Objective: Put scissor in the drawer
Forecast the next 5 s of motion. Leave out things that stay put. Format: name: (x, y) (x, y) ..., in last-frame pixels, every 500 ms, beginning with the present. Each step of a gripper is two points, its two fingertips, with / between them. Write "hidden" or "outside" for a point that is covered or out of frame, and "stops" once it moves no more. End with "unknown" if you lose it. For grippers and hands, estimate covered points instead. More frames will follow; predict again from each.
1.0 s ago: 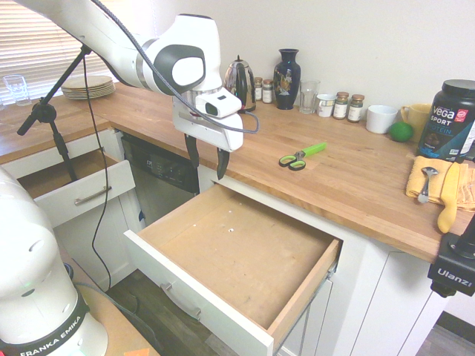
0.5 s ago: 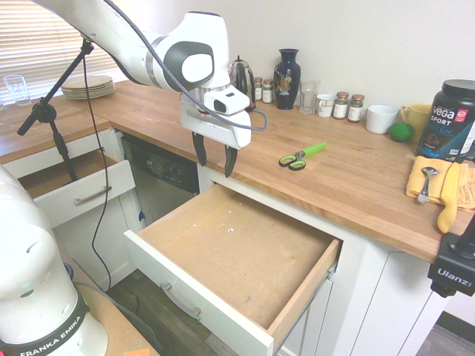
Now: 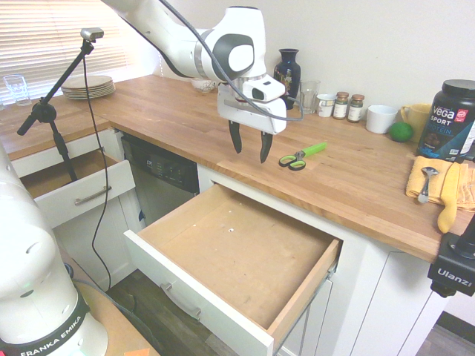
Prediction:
green and black scissors: (301, 156) (301, 156) (301, 156) (301, 156) (301, 156) (301, 158) (301, 160) (301, 156) (295, 139) (272, 128) (240, 141)
gripper: (265, 160)/(244, 152) (296, 155)/(275, 147) (307, 158)/(287, 150) (308, 164)/(288, 156) (310, 163)/(290, 154) (306, 162)/(292, 156) (302, 160)/(297, 158) (302, 154)/(298, 153) (293, 136)/(289, 134) (269, 125)/(265, 124) (240, 139)/(235, 137)

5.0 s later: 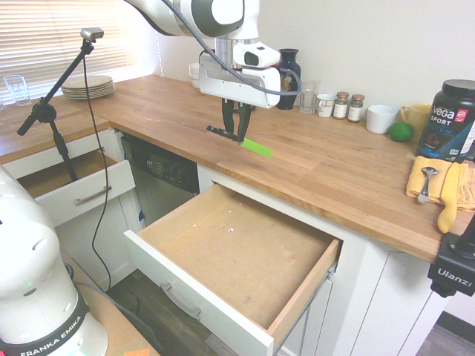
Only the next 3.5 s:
green and black scissors: (240, 141) (222, 177) (222, 218) (228, 241) (229, 247) (227, 258) stops
gripper: (240, 139)/(235, 137) (221, 173)/(217, 171) (223, 218)/(218, 216) (229, 238)/(225, 236) (231, 248)/(227, 245) (230, 254)/(226, 252) (231, 255)/(227, 253) (233, 257)/(224, 252)

